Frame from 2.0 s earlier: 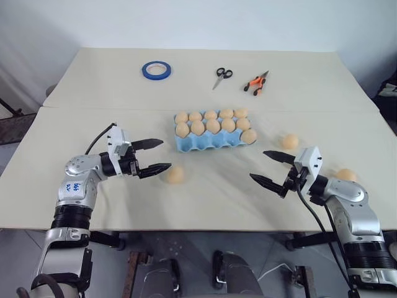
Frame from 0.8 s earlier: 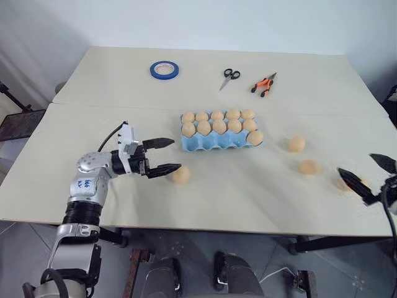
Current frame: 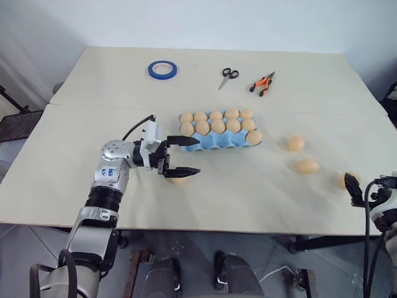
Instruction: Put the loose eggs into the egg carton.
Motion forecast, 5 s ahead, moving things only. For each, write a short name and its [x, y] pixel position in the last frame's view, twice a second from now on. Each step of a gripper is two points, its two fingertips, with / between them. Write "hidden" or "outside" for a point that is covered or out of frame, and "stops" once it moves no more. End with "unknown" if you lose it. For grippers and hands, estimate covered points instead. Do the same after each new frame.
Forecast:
brown egg: [350, 181] [350, 180] [348, 179] [351, 153] [257, 127] [248, 131] [240, 135] [234, 137] stops
left gripper: [200, 142]/[201, 170] [198, 143]/[199, 170] [197, 143]/[198, 171] [195, 142]/[197, 170] [191, 139]/[195, 166] [189, 139]/[194, 166] [187, 138]/[192, 165] [186, 137]/[192, 164] [189, 136]/[196, 163] stops
right gripper: [346, 173]/[377, 180] [340, 174]/[366, 178] [335, 176]/[359, 176] [339, 152]/[362, 153] [246, 130]/[267, 124] [245, 134]/[266, 124] [243, 139]/[266, 124] [265, 154]/[289, 140] [298, 164]/[326, 156] [289, 164]/[315, 159] [294, 161]/[315, 160]

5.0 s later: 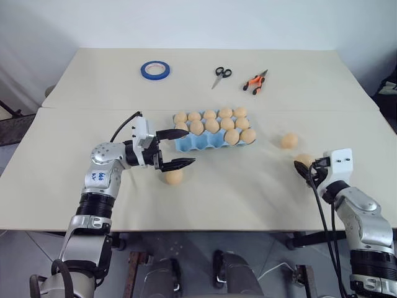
brown egg: [304, 162] [263, 127] [215, 128] [216, 138] [218, 140] [215, 139] [215, 139] [216, 139] [214, 139] [212, 139] [210, 138]
brown egg: [289, 141] hidden [290, 141] [289, 141] [291, 142] [288, 141] [289, 141] [289, 141] [289, 141] [256, 134] [203, 125]
left gripper: [189, 133]/[195, 160] [185, 132]/[192, 159] [178, 130]/[186, 157] [177, 130]/[186, 157] [177, 130]/[186, 156] [182, 129]/[190, 155] [181, 129]/[190, 155] [180, 129]/[189, 155] [179, 131]/[189, 157] [174, 129]/[184, 154] [166, 125]/[176, 150]
right gripper: [294, 161]/[315, 160] [253, 129]/[273, 123] [206, 132]/[225, 123] [212, 142]/[234, 126] [263, 157]/[287, 141] [304, 175]/[334, 162] [298, 159]/[327, 151] [282, 138]/[306, 137] [279, 137]/[298, 136] [246, 131]/[265, 127] [191, 120]/[210, 114]

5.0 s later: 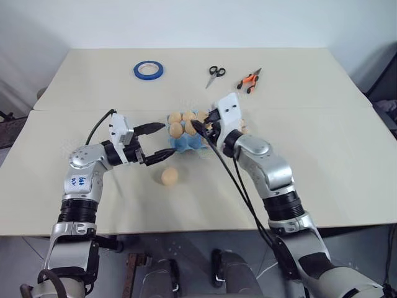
brown egg: hidden [228, 135] [227, 136] [227, 136] [230, 137] [231, 138] [232, 138] [232, 138] [234, 138] stops
brown egg: [210, 138] hidden hidden [211, 139] [213, 140] [215, 140] [216, 140] [216, 140] [218, 140] stops
brown egg: [203, 125] [195, 134] [195, 141] [196, 141] [198, 142] [200, 142] [200, 142] [201, 142] [203, 141] stops
brown egg: [169, 176] [170, 177] [169, 177] [170, 177] [171, 177] [172, 177] [175, 170] [178, 163] [188, 139] stops
left gripper: [166, 125]/[176, 150] [157, 123]/[169, 147] [152, 125]/[166, 147] [145, 134]/[161, 154] [141, 153]/[160, 172] [148, 168]/[166, 186] [160, 162]/[177, 176] [173, 156]/[189, 165] [184, 132]/[200, 140] [180, 134]/[198, 146] [166, 151]/[180, 172]
right gripper: [191, 120]/[210, 114] [182, 136]/[203, 126] [197, 142]/[218, 127] [225, 145]/[243, 126] [239, 155]/[255, 134] [251, 167]/[264, 143] [251, 166]/[266, 143] [251, 164]/[267, 142] [250, 164]/[267, 142] [252, 167]/[269, 146] [252, 166]/[269, 145]

